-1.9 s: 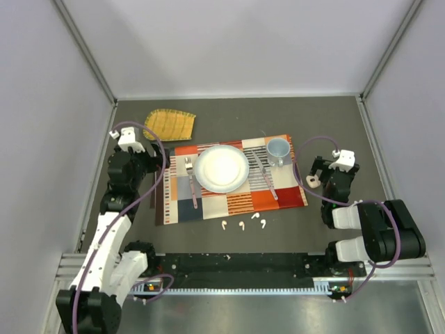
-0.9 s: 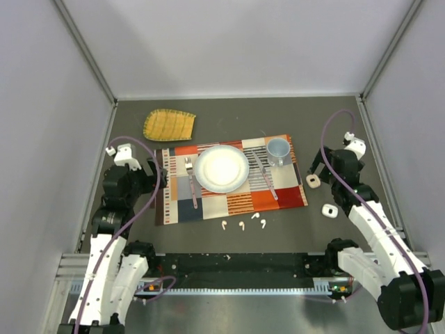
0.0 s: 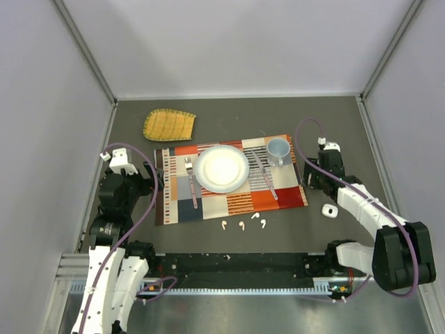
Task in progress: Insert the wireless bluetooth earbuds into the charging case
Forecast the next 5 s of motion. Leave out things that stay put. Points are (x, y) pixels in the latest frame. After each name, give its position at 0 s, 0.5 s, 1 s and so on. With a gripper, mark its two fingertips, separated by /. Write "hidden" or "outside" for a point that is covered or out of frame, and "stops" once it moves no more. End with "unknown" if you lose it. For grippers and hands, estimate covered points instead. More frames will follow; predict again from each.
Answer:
cream charging case: (313, 181) hidden hidden hidden hidden hidden hidden hidden (307, 157) (282, 164) (260, 176)
robot's left gripper: (137, 175)/(161, 170) (136, 175)/(160, 170) (135, 175)/(159, 170) (135, 176)/(159, 170) (135, 176)/(159, 170) (135, 176)/(159, 170) (135, 176)/(159, 170) (135, 176)/(159, 170) (139, 175)/(163, 171) (162, 168)/(183, 174) (199, 178)/(211, 185)
robot's right gripper: (306, 180)/(324, 182) (308, 181)/(322, 183) (309, 183)/(320, 184) (307, 182)/(323, 183) (308, 181)/(320, 182) (308, 180)/(322, 181) (308, 182)/(320, 182) (308, 181)/(318, 181) (307, 167)/(317, 168) (280, 169)/(288, 165) (258, 186)/(264, 178)

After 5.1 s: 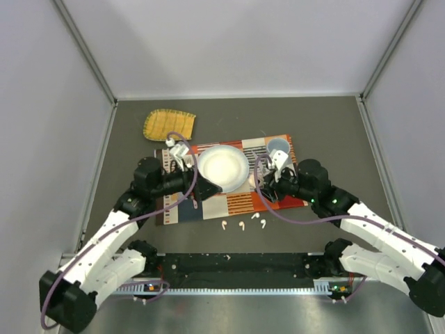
cream charging case: (255, 180) (256, 180) (256, 181) (256, 181) (255, 181) (248, 174) (226, 148) (220, 155) (213, 163) (213, 167) (216, 162)
robot's left gripper: (209, 182)/(221, 188) (231, 181)/(244, 185) (244, 181)/(255, 184) (248, 182)/(255, 184) (251, 183)/(255, 184) (247, 179)/(251, 181) (223, 147)/(228, 149) (222, 142)/(226, 147) (218, 166)/(222, 171) (211, 167)/(215, 173) (215, 161)/(219, 166)
robot's right gripper: (256, 188)/(261, 179) (251, 190)/(257, 180) (252, 190)/(258, 181) (252, 189)/(258, 179) (252, 188)/(258, 179) (250, 190)/(267, 170) (269, 119)/(294, 116) (261, 158)/(267, 170) (277, 150)/(287, 159) (264, 152)/(272, 164) (260, 153)/(266, 167)

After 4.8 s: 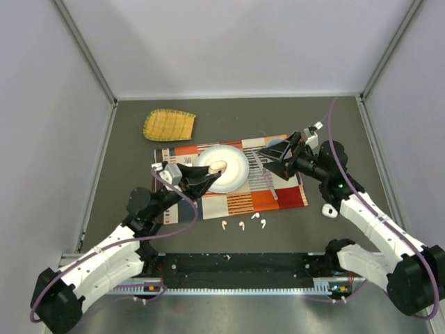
cream charging case: (218, 168) (213, 150) (219, 162) (225, 164) (230, 165) (231, 164) (232, 164) (232, 164) (233, 165) stops
robot's left gripper: (216, 167)/(219, 173) (211, 151)/(216, 156) (218, 162)/(221, 168) (229, 166)/(232, 172) (228, 164)/(232, 171) (230, 163)/(233, 169) (231, 162)/(234, 168) (231, 163)/(234, 169) (232, 164)/(235, 170) (234, 166)/(238, 174) (235, 165)/(240, 174)
robot's right gripper: (259, 151)/(264, 164) (261, 161)/(267, 178) (269, 150)/(269, 167) (239, 155)/(240, 173) (236, 153)/(235, 170) (234, 154)/(232, 170) (232, 158)/(230, 169) (232, 156)/(230, 169) (233, 159)/(231, 169) (233, 165)/(234, 174) (233, 164)/(233, 173)

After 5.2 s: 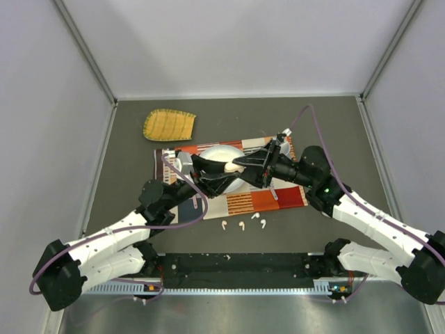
cream charging case: (234, 167) (235, 167) (236, 167) (236, 168) (237, 168) (237, 168) (237, 168) (235, 168) (232, 168) (214, 180) (214, 182)
robot's left gripper: (235, 164)/(240, 172) (239, 163)/(242, 171) (241, 164)/(244, 170) (242, 164)/(245, 171) (242, 164)/(247, 173) (243, 164)/(247, 173) (242, 164)/(247, 172) (243, 165)/(246, 171) (239, 166)/(242, 172) (218, 175)/(222, 182) (220, 176)/(224, 183)
robot's right gripper: (233, 163)/(233, 172) (234, 162)/(233, 171) (235, 162)/(234, 171) (235, 164)/(234, 173) (235, 164)/(234, 173) (236, 165)/(234, 174) (236, 163)/(235, 172) (237, 163)/(235, 172) (237, 157)/(237, 174) (245, 170)/(256, 166) (231, 185)/(246, 175)

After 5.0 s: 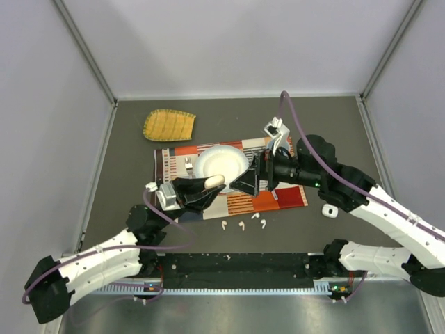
cream charging case: (214, 182) (218, 185) (218, 185) (221, 187) (218, 190) (212, 190) (204, 190) (200, 191) (194, 193) (190, 193) (190, 193)
robot's left gripper: (221, 177)/(224, 184) (225, 181)/(228, 188) (226, 181)/(229, 188) (230, 184)/(232, 192) (227, 189)/(229, 197) (221, 189)/(223, 196) (211, 189)/(214, 197) (209, 190)/(212, 197) (204, 191)/(207, 198) (197, 193)/(201, 200) (197, 194)/(201, 200)
robot's right gripper: (230, 185)/(246, 175) (226, 187)/(242, 177) (225, 187)/(242, 177) (225, 187)/(242, 176) (222, 178)/(239, 168) (240, 164)/(257, 155) (254, 194)/(268, 193) (252, 214)/(261, 213) (242, 223)/(249, 220) (236, 221)/(243, 219) (235, 222)/(242, 220)

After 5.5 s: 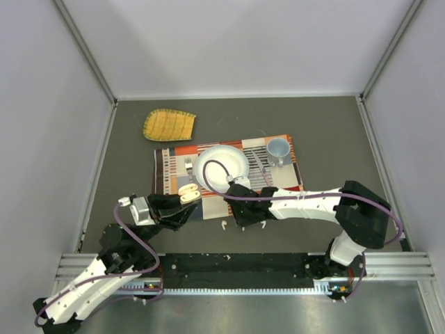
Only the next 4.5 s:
cream charging case: (189, 193) (191, 193) (192, 192) (194, 192) (194, 190) (197, 187) (203, 188) (207, 190) stops
cream earbud: (242, 225) (242, 225) (242, 225) (242, 225) hidden (250, 177) hidden (218, 184) (215, 185) (211, 186)
robot's left gripper: (197, 192)/(200, 199) (199, 192)/(203, 198) (200, 191)/(203, 197) (200, 191)/(204, 197) (202, 190)/(205, 197) (203, 187)/(207, 193) (211, 187)/(214, 193) (215, 191)/(218, 198) stops
robot's right gripper: (237, 224)/(244, 221) (238, 224)/(244, 222) (239, 224)/(244, 222) (241, 223)/(243, 222) (241, 211)/(243, 211) (254, 184)/(256, 183) (246, 170)/(248, 169) (224, 179)/(225, 178) (213, 185)/(215, 183) (211, 186)/(212, 185)

